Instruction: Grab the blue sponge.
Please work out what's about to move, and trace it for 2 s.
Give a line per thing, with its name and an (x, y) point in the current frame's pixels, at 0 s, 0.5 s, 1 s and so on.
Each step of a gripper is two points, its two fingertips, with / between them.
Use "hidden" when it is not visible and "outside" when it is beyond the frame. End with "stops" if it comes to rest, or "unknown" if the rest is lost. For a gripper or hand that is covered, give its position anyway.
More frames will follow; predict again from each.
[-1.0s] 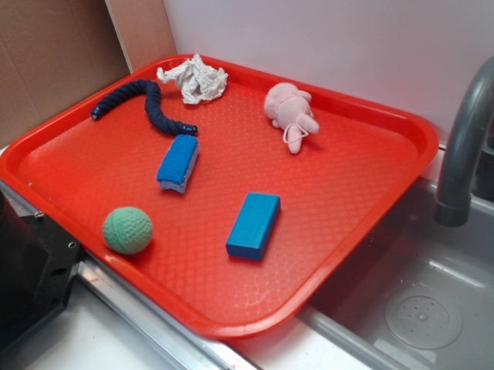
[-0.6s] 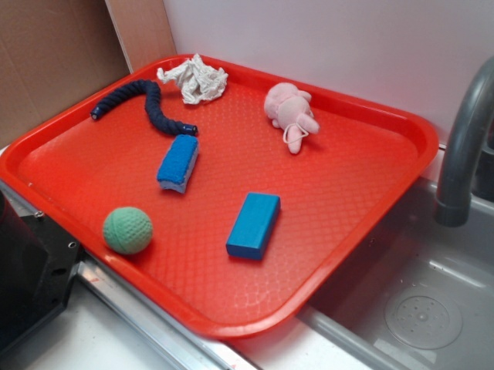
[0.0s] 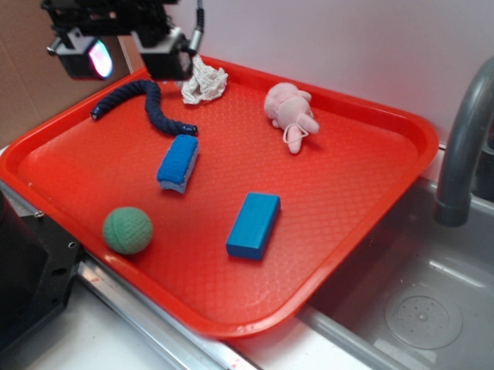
blue sponge: (178, 163) (174, 154) (151, 107) (128, 60) (105, 12)
green ball: (127, 230) (129, 228) (140, 218) (150, 207) (161, 197)
robot's right gripper: (108, 78)/(171, 78) (151, 139)/(207, 141) (173, 173)/(219, 180) (134, 162)/(164, 173) (126, 18)/(155, 27)

